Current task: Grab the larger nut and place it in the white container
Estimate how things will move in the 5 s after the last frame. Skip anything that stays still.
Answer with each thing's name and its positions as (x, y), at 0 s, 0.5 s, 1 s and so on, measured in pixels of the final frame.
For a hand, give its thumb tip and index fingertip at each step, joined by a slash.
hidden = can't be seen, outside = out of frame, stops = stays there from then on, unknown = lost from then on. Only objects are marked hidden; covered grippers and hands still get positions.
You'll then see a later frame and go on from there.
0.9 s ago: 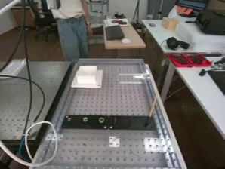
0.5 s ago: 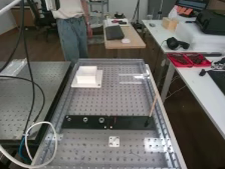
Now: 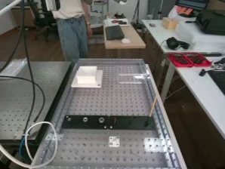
white and grey robot hand: outside (108, 29)/(126, 20) (93, 59)/(109, 56) (78, 90)/(92, 92) (75, 108)/(85, 112) (79, 117)/(86, 119) (81, 119)/(86, 120) (81, 120)/(87, 120) stops
human hand in black glove on the left: outside outside outside (68, 17)/(70, 19) (70, 20)/(71, 22) (71, 24)/(72, 26) (72, 25)/(72, 27) (72, 25)/(72, 28) stops

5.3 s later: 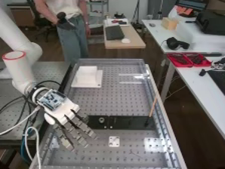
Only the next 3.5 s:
white and grey robot hand: (82, 120)/(87, 120) (86, 96)/(92, 95) (89, 78)/(97, 76) (91, 69)/(101, 67) (93, 61)/(104, 58) (95, 52)/(107, 50) (97, 46)/(111, 43) (101, 43)/(116, 39)
human hand in black glove on the left: (73, 27)/(73, 29) (76, 16)/(76, 18) (77, 9)/(77, 11) (76, 9)/(77, 12) outside outside outside outside
bare human hand on the right: (87, 34)/(88, 37) (87, 34)/(88, 37) (87, 34)/(88, 37) (86, 34)/(87, 36) (92, 34)/(94, 36) (101, 34)/(106, 34) (106, 34)/(113, 33) (105, 33)/(112, 33)

